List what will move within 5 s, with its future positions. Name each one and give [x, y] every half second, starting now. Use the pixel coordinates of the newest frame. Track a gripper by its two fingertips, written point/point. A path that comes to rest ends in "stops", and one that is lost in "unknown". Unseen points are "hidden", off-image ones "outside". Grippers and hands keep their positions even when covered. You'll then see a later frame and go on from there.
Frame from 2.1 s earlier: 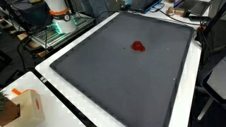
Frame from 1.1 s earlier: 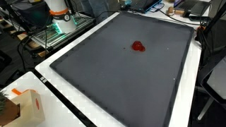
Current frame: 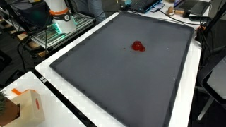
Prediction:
wooden stick: hidden hidden hidden hidden [125, 1] [129, 6] [137, 19] [141, 27] [142, 33] [142, 37] [142, 39]
gripper: outside outside outside outside outside outside [135, 15]/[135, 13] [137, 28]/[138, 26] [137, 33]/[138, 31] [138, 37]/[138, 35] [138, 39]/[139, 37]

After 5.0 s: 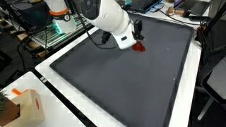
wooden stick: [142, 39] [144, 37] [147, 36] [145, 38] [135, 43] [131, 44] [131, 44] [130, 44] [129, 44] [126, 47] [123, 49]
gripper: [138, 39]/[139, 37] [140, 38]/[141, 36] [144, 34]/[146, 32] [143, 34]/[145, 32] [133, 38]/[135, 37] [130, 38]/[132, 37] [130, 38]/[132, 37] [131, 37]/[133, 36] [130, 37]/[132, 38] [128, 41]/[130, 42] [127, 44]/[128, 45]

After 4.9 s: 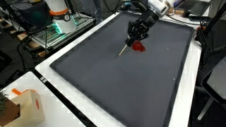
wooden stick: [124, 49] [123, 50] [124, 50] [126, 46] [130, 45] [139, 44] [142, 37] [144, 30] stops
gripper: [127, 43]/[128, 44] [126, 45]/[127, 46] [128, 44]/[129, 45] [130, 40]/[131, 41] [133, 40]/[134, 41] [142, 38]/[143, 38] [146, 29]/[148, 29] [146, 24]/[147, 23] [145, 22]/[146, 21] [145, 22]/[146, 21] [144, 25]/[145, 24]

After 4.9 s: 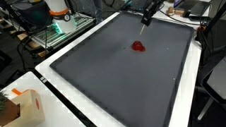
wooden stick: [143, 29] [144, 33] [141, 38] [140, 39] [138, 41] [138, 42] [137, 43] [137, 43] [138, 43] [139, 43] [140, 42]
gripper: [144, 24]/[145, 23] [145, 29]/[146, 28] [143, 33]/[143, 32] [142, 35]/[142, 34] [140, 37]/[141, 36] [139, 38]/[140, 37] [139, 39]/[140, 38] [139, 39]/[140, 38] [139, 39]/[140, 38] [141, 39]/[141, 38] [142, 38]/[143, 37]

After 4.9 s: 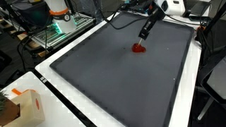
wooden stick: [140, 42] [140, 42] [140, 40] [143, 29] [146, 18] [148, 12] [149, 14] [150, 16] [149, 21] [147, 31] [144, 41]
gripper: [142, 38]/[142, 37] [141, 38]/[142, 37] [141, 36]/[142, 35] [145, 25]/[146, 24] [148, 9]/[149, 8] [148, 2]/[149, 1] [147, 2]/[149, 1] [150, 8]/[151, 6] [148, 18]/[148, 15] [146, 26]/[146, 24] [144, 33]/[144, 31]

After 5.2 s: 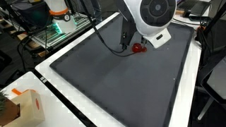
wooden stick: [143, 44] [142, 46] [141, 47] [141, 43] [142, 35] [141, 34] [139, 35] [137, 37] [136, 37] [136, 38] [134, 42]
gripper: [143, 34]/[144, 32] [143, 36]/[144, 34] [144, 37]/[145, 35] [146, 35]/[147, 33] [148, 30]/[149, 28] [143, 29]/[145, 28] [139, 31]/[141, 30] [138, 32]/[140, 31] [138, 32]/[140, 31] [138, 32]/[140, 31] [136, 36]/[138, 36]

